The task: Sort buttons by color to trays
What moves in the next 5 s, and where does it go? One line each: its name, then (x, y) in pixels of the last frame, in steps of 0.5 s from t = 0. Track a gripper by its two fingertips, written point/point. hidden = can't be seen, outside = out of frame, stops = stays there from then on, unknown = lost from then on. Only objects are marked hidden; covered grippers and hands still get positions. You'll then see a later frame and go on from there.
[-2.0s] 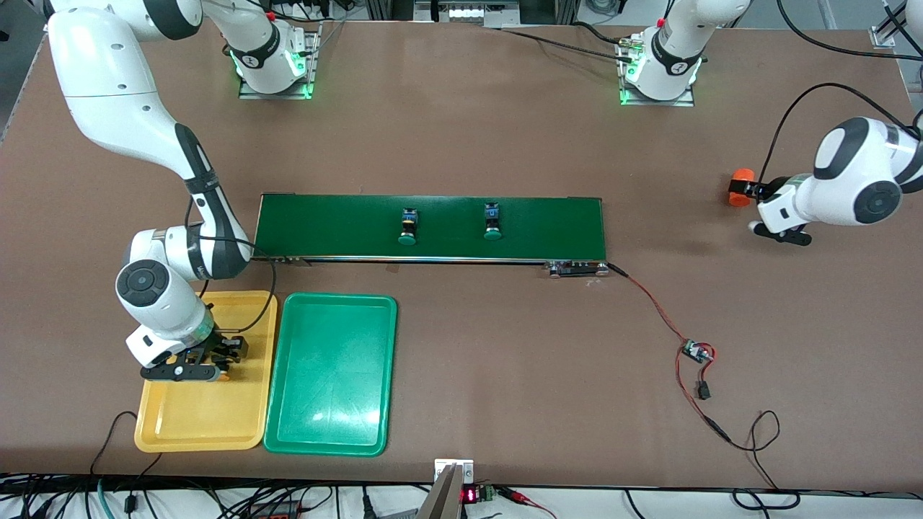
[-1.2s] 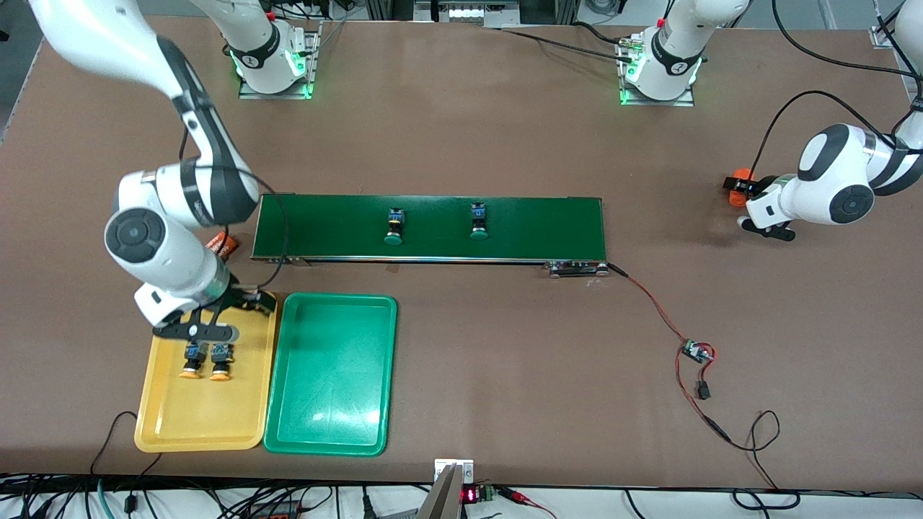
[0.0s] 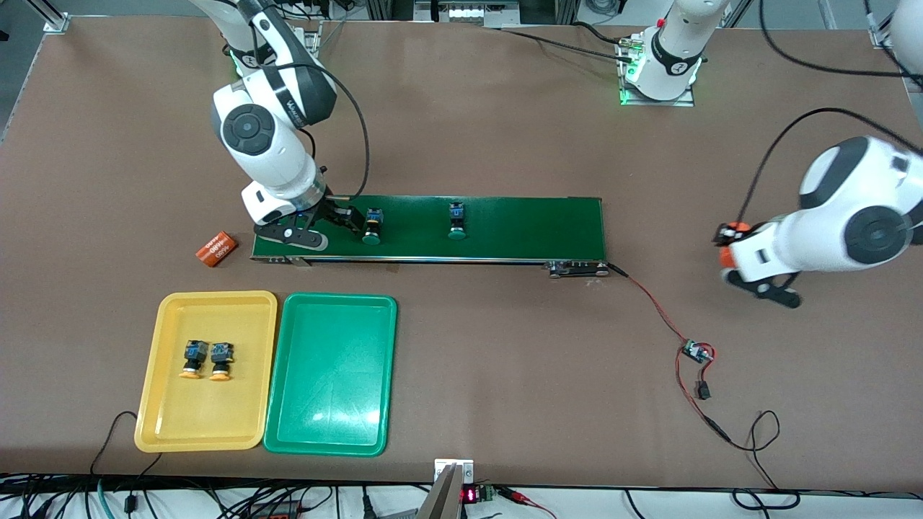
green push button: (372, 226) (364, 226) (356, 226) (350, 226) hidden (296, 287) (304, 315) (313, 349) (323, 383) stops
green push button: (456, 221) (448, 221) (439, 221) (430, 221) (422, 221) (414, 221) (405, 220) (396, 220) (387, 219) (377, 219) (368, 219)
orange cylinder: (731, 245) (627, 237) hidden hidden hidden (562, 226) (555, 226) (546, 226) (537, 226) (527, 228) (518, 228)
robot's left gripper: (719, 242)/(741, 250) (614, 234)/(636, 237) (551, 226)/(572, 229) (559, 224)/(576, 236) (569, 223)/(579, 241) (562, 215)/(568, 234) (555, 205)/(566, 240) (602, 220)/(631, 254) (644, 234)/(691, 258) (707, 238)/(762, 245) (765, 192)/(830, 191)
robot's right gripper: (314, 223)/(353, 231) (333, 220)/(372, 227) (339, 224)/(374, 228) (349, 229)/(363, 230) (340, 239)/(353, 240) (297, 283)/(311, 284) (277, 350)/(291, 351) (292, 373)/(307, 374) (282, 373)/(319, 374) (271, 329)/(315, 330) (258, 251)/(305, 254)

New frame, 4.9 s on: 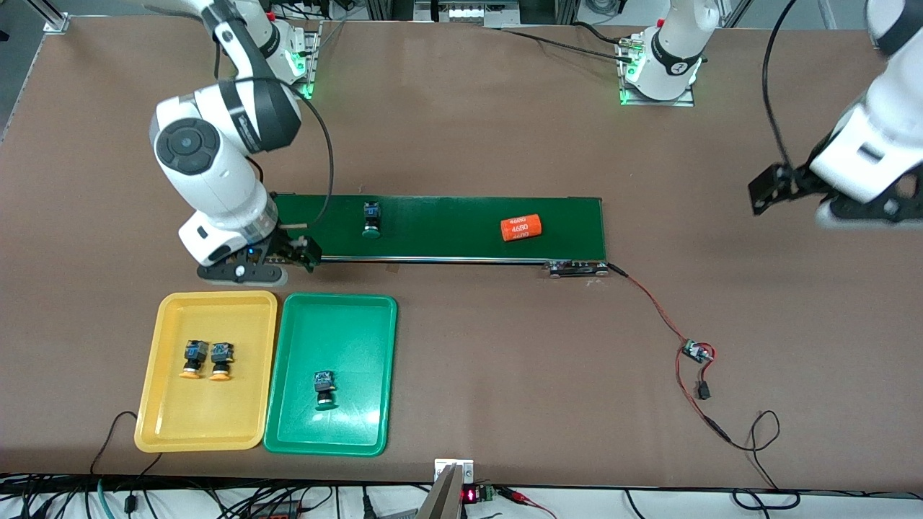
green push button: (371, 219) (363, 219) (354, 219) (345, 219) (335, 219) (326, 219) (315, 233) (303, 258) (296, 284) (320, 318) (329, 342)
orange cylinder: (521, 228) (512, 228) (504, 228) (495, 228) (485, 227) (476, 226) (466, 226) (457, 226) (448, 226) (439, 226) (430, 226)
robot's left gripper: (753, 213)/(815, 212) (749, 175)/(809, 180) stops
robot's right gripper: (263, 268)/(309, 271) (257, 218)/(303, 222) (289, 216)/(331, 219) (307, 214)/(347, 215) (314, 218)/(352, 219) (317, 224)/(343, 224) (313, 229)/(327, 228) (305, 246)/(319, 245) (287, 293)/(303, 292) (320, 331)/(334, 330) (328, 343)/(343, 342)

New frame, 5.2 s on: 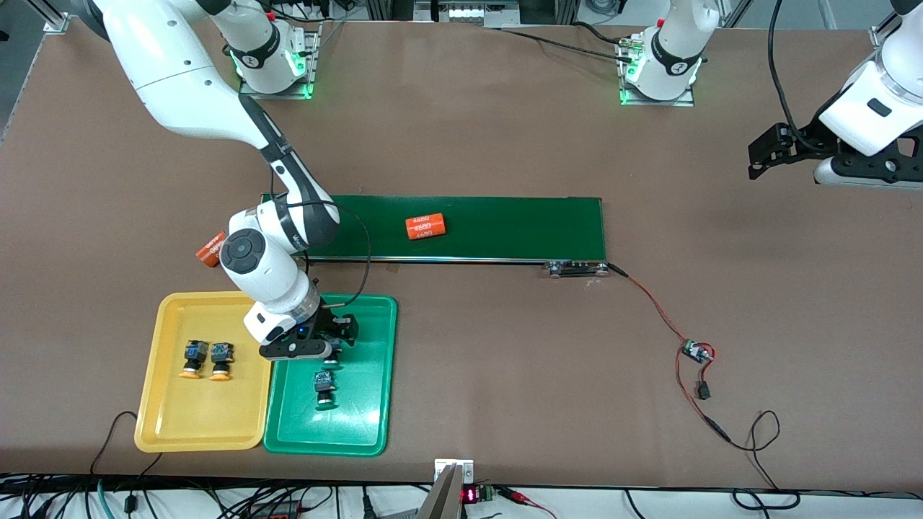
orange cylinder: (425, 226) (417, 226) (408, 226) (400, 226) (390, 226) (382, 226) (373, 225) (364, 225) (355, 225) (346, 225) (338, 225)
robot's right gripper: (323, 344)/(351, 342) (307, 347)/(347, 345) (247, 326)/(292, 327) (147, 278)/(200, 283) (86, 207)/(144, 213) (83, 200)/(140, 206) (87, 195)/(143, 201) (78, 193)/(133, 201) stops

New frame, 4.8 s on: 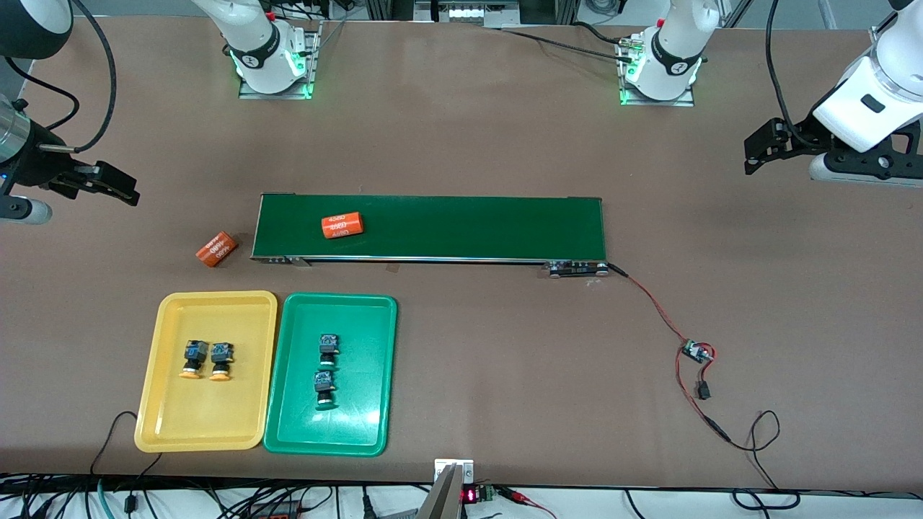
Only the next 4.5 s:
orange cylinder: (342, 225) (334, 225) (325, 225) (317, 225) (308, 225) (299, 225) (291, 225) (283, 225) (274, 225) (265, 225)

